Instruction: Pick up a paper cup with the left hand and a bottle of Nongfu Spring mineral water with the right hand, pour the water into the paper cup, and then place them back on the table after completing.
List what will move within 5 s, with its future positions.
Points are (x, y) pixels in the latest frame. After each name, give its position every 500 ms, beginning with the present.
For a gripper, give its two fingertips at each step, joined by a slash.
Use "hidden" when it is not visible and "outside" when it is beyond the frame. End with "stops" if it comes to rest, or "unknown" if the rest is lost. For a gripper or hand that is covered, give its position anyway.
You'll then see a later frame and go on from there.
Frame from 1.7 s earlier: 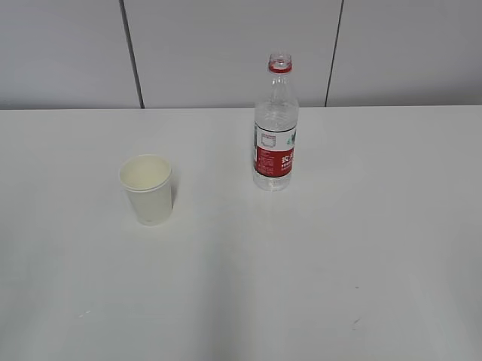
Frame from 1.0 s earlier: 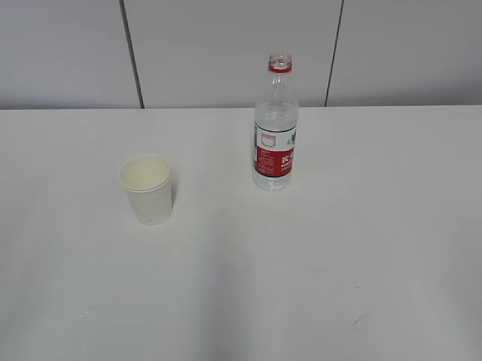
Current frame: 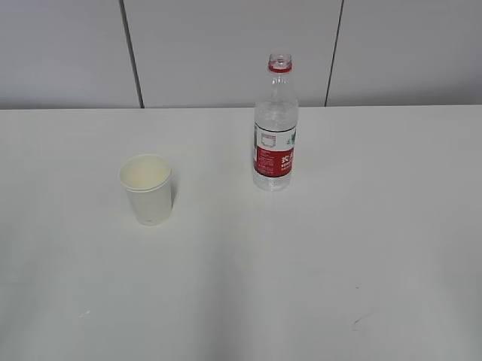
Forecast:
robot's left gripper: outside outside outside (19, 157)/(58, 159) (53, 184)/(89, 186) (95, 201)/(126, 209) (120, 229)/(151, 241) (139, 202)/(171, 214) (133, 196)/(163, 204) (138, 193)/(163, 200) (138, 191)/(159, 197)
robot's right gripper: outside outside outside (465, 148)/outside (373, 149)/(417, 138) (333, 174)/(370, 158) (315, 185)/(349, 169) (313, 187)/(347, 171) (312, 188)/(345, 171) (309, 185)/(342, 168) (302, 186)/(335, 171)

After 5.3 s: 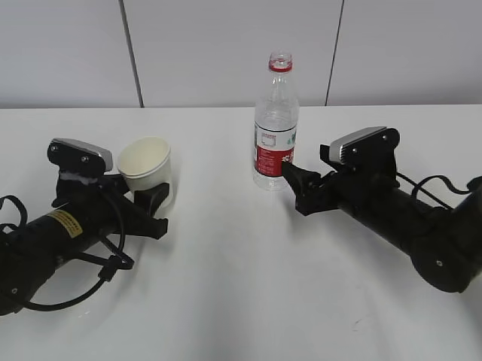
white paper cup: (147, 173) (148, 174) (149, 175) (150, 175) (154, 174) (162, 171) (170, 173) (175, 177) (173, 183) (168, 180) (165, 177)
water bottle with red label: (276, 127) (277, 126) (278, 125) (272, 124) (260, 118) (243, 109) (234, 102) (229, 102) (225, 89) stops
robot's left gripper: (145, 182)/(165, 189) (146, 183)/(167, 191) (147, 183)/(167, 191) (146, 188)/(166, 195) (151, 181)/(171, 190) (158, 179)/(177, 187) (167, 182)/(184, 191) (171, 185)/(188, 195) (169, 192)/(186, 202) (164, 190)/(182, 199) (161, 183)/(180, 191)
robot's right gripper: (286, 169)/(318, 154) (263, 152)/(295, 136) (255, 145)/(285, 130) (255, 146)/(277, 134) (249, 138)/(269, 118) (236, 128)/(249, 102) (231, 118)/(238, 88) (232, 113)/(233, 82) (230, 96)/(230, 65) (236, 94)/(233, 64) (237, 94)/(232, 64)

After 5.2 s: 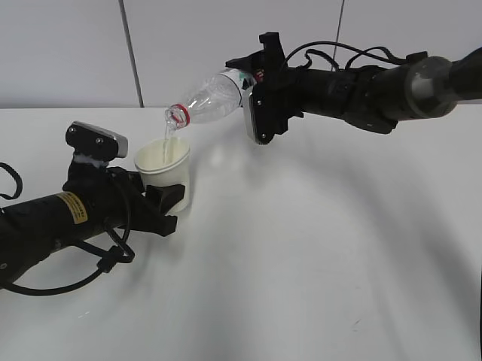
white paper cup: (164, 175) (165, 176) (166, 177) (166, 178) (165, 173) (162, 165) (158, 161) (154, 161) (156, 167) (158, 177) (160, 185)
water bottle with red label: (228, 90) (228, 91) (228, 91) (228, 92) (228, 86) (228, 79) (229, 73) (243, 80) (258, 98) (260, 112) (259, 123)
robot's left gripper: (161, 183)/(180, 191) (162, 184)/(180, 192) (162, 185)/(180, 193) (163, 186)/(181, 194) (163, 187)/(181, 195) (164, 175)/(182, 183) (152, 166)/(171, 173) (153, 172)/(173, 179) (156, 179)/(175, 186) (157, 186)/(175, 193) (159, 197)/(177, 203)
robot's right gripper: (237, 94)/(232, 65) (237, 94)/(232, 65) (238, 93)/(231, 65) (238, 93)/(231, 65) (238, 93)/(231, 65) (236, 94)/(233, 64) (227, 91)/(242, 67) (226, 107)/(244, 94) (243, 123)/(261, 110) (242, 134)/(260, 122) (242, 141)/(259, 126)

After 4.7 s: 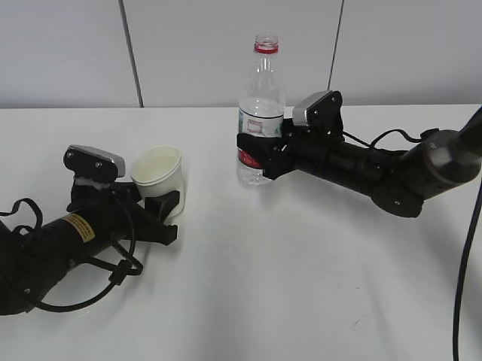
water bottle with red label: (261, 115) (258, 128) (254, 135) stops
robot's left gripper: (157, 191)/(175, 198) (159, 197)/(177, 203) (154, 198)/(181, 208) (135, 212)/(165, 224) (63, 198)/(102, 206) (24, 183)/(63, 187) (45, 140)/(82, 143) (33, 132)/(71, 135) outside/(38, 142) outside outside
robot's right gripper: (242, 138)/(260, 125) (241, 151)/(258, 135) (234, 162)/(253, 141) (267, 166)/(289, 144) (324, 142)/(350, 125) (361, 133)/(391, 123) (421, 104)/(458, 95) (458, 139)/outside (462, 103)/outside outside outside

